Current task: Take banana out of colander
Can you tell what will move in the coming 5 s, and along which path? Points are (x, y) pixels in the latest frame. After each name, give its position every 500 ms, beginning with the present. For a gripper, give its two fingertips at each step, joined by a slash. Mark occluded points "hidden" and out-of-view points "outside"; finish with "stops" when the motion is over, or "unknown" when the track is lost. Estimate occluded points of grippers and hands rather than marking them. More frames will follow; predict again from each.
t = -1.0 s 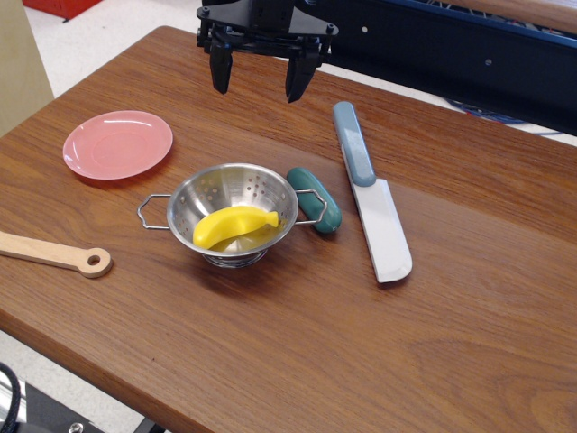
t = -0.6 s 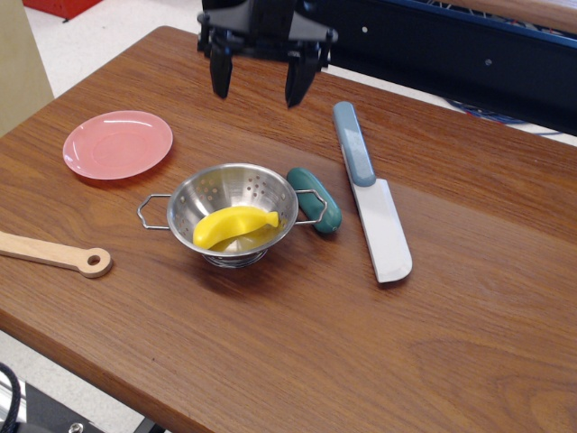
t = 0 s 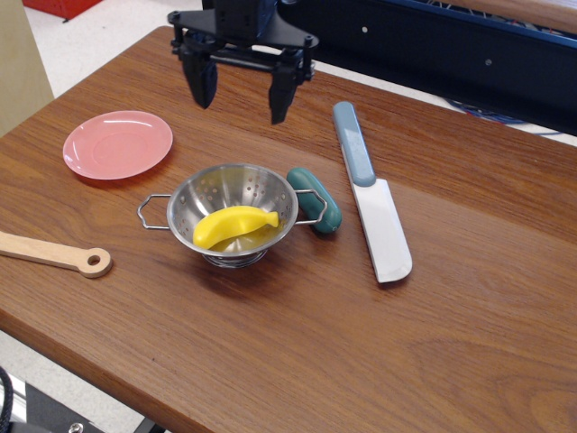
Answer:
yellow toy banana: (232, 225) (232, 225) (232, 225) (232, 225) (232, 225) (231, 223) (229, 219) (218, 184) (168, 152) (94, 151) (64, 167)
black robot gripper: (204, 108)/(277, 124) (186, 148)/(248, 176) (204, 178)/(258, 210) (210, 197)/(261, 229) (203, 213)/(252, 245) (209, 221)/(247, 246) (219, 226)/(242, 240) (203, 184)/(231, 197) (151, 152)/(180, 164) (79, 152)/(107, 164) (48, 169)/(73, 181)

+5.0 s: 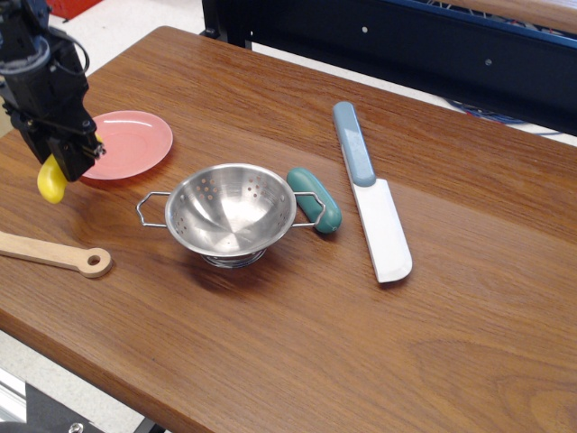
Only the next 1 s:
yellow toy banana: (64, 167) (47, 189) (48, 207)
black robot gripper: (48, 169)/(73, 181) (34, 188)/(56, 204) (39, 205)/(57, 221)

